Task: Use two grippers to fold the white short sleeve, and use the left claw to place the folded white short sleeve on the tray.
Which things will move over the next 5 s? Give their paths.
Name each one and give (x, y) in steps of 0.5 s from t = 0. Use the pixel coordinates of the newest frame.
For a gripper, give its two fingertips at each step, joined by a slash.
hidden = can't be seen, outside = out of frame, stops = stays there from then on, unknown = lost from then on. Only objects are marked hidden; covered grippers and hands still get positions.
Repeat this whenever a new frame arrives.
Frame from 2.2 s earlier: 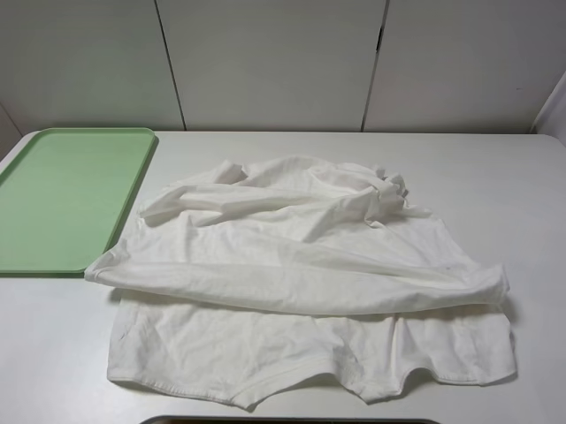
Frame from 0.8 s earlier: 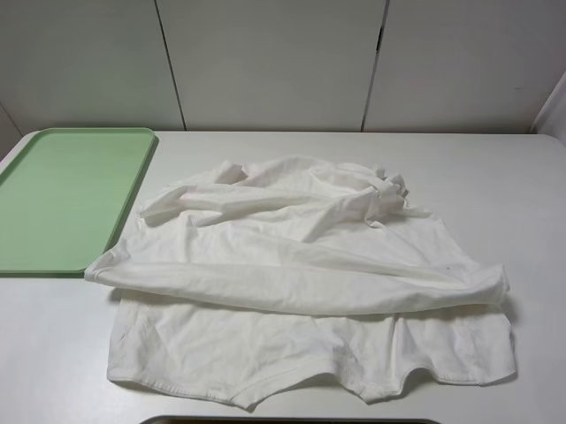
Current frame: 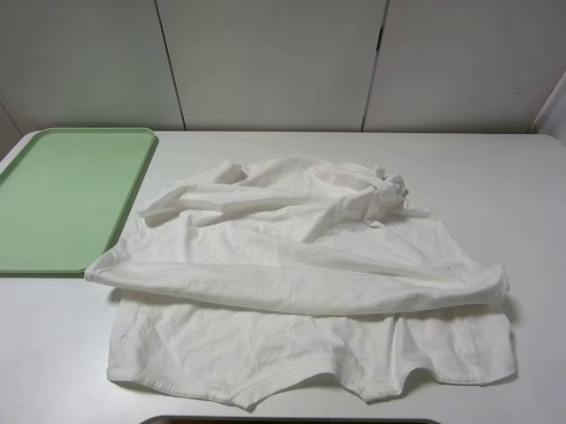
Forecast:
left gripper: outside (35, 215)/(34, 209) (116, 310)/(116, 304) (122, 338)/(122, 332) (129, 340)/(129, 335) (139, 332)/(139, 326) (150, 333)/(151, 327) (158, 327)/(159, 321) (163, 316)/(167, 298) (168, 304)/(174, 269) (170, 291)/(173, 280)
right gripper: outside (464, 201)/(458, 190) (401, 276)/(400, 270) (426, 309)/(426, 304) (445, 334)/(445, 329) (446, 335)/(445, 330) (437, 339)/(436, 334) (434, 344)/(433, 339) (429, 334)/(428, 317) (423, 319)/(421, 286) (420, 312)/(419, 295)

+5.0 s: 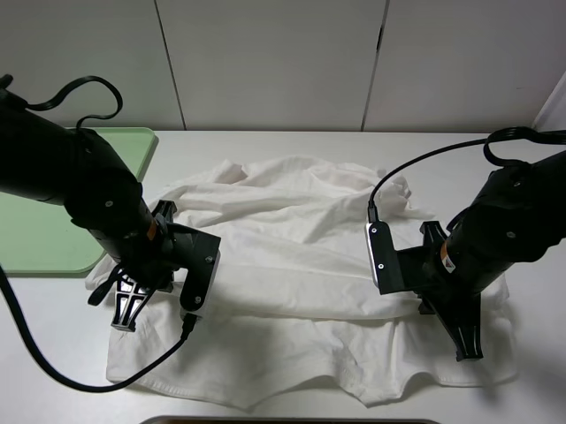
white short-sleeve shirt: (306, 284) (305, 285) (304, 286) (300, 281) (299, 246) (300, 179) (299, 124) (300, 111) (300, 118) (307, 125) (310, 133)
left gripper: (171, 290)/(172, 281) (161, 278)/(163, 269) (152, 266)/(153, 257) (132, 229)/(133, 221) (107, 160)/(108, 151) (101, 78)/(101, 70) (103, 30)/(102, 22) outside outside outside outside
right gripper: (420, 312)/(419, 296) (429, 298)/(428, 286) (437, 285)/(437, 275) (449, 268)/(449, 261) (469, 221)/(474, 208) (504, 134)/(517, 110) (528, 82)/(546, 53) outside outside outside outside

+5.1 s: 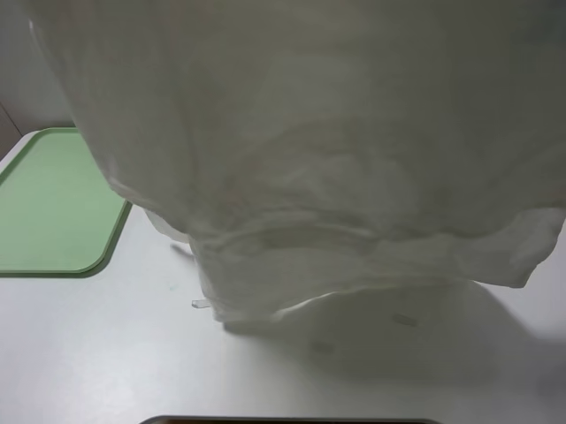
white short-sleeve shirt: (311, 134) (300, 164) (295, 171) (302, 166) (311, 161) (313, 174) (318, 193) (316, 214) (314, 234) (320, 238) (322, 240)
left gripper: outside outside outside (110, 32)/(110, 25) (154, 53)/(154, 47) (168, 90)/(168, 83) (171, 129)/(171, 123) (173, 164)/(173, 158) (174, 198)/(173, 191) (166, 228)/(162, 208) (167, 244)/(165, 226)
right gripper: outside outside outside outside (475, 34)/(477, 26) (444, 66)/(446, 59) (446, 91)/(448, 83) (451, 148)/(453, 141) (456, 210)/(458, 201) (463, 234)/(464, 212) (458, 245)/(459, 225)

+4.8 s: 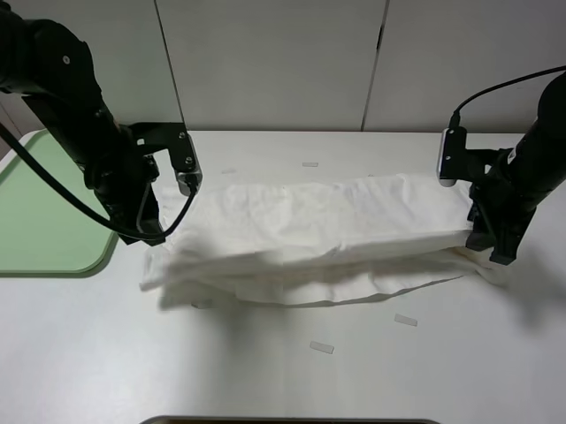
left gripper: (162, 243)/(157, 217) (174, 244)/(174, 235) (165, 201)/(171, 193) (85, 158)/(93, 146) (7, 148)/(14, 132) outside outside outside outside outside outside
right gripper: (467, 246)/(468, 218) (449, 244)/(450, 233) (456, 212)/(453, 205) (482, 204)/(476, 193) (496, 207)/(489, 194) (497, 207)/(490, 193) (496, 205)/(489, 191) (488, 196)/(482, 182) (481, 180)/(477, 165) (448, 187)/(472, 173) (440, 206)/(499, 195)

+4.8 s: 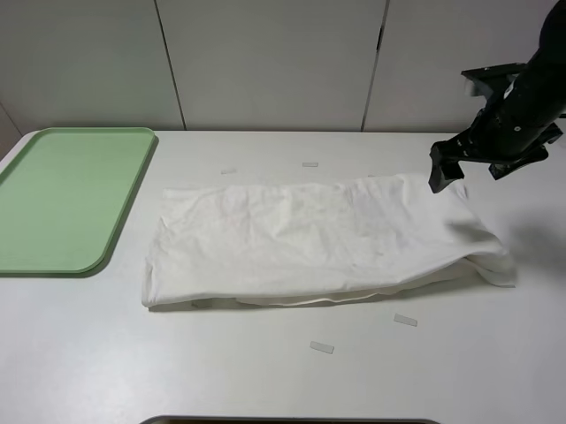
white short-sleeve shirt: (322, 239) (323, 239) (325, 239) (335, 240) (352, 239) (373, 235) (394, 230) (391, 231) (371, 236) (368, 236) (371, 231)
right gripper: (434, 191)/(496, 178) (447, 229)/(504, 220) (452, 238)/(505, 234) (463, 236)/(480, 232) (479, 226)/(486, 220) (491, 208)/(498, 203) (502, 190)/(508, 185) (479, 193)/(485, 188) (434, 210)/(440, 206) (404, 216)/(458, 188) (419, 152)/(482, 126)

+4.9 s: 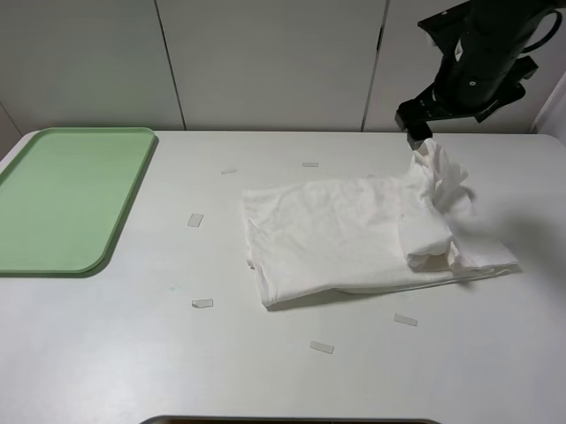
white short-sleeve shirt: (371, 231) (371, 231) (370, 231) (366, 235) stops
right gripper: (416, 148)/(479, 121) (438, 172)/(499, 154) (407, 193)/(461, 176) (364, 217)/(414, 197) (354, 216)/(402, 197) (384, 154)/(442, 132) (434, 179)/(503, 154) (510, 251)/(511, 230) outside outside outside

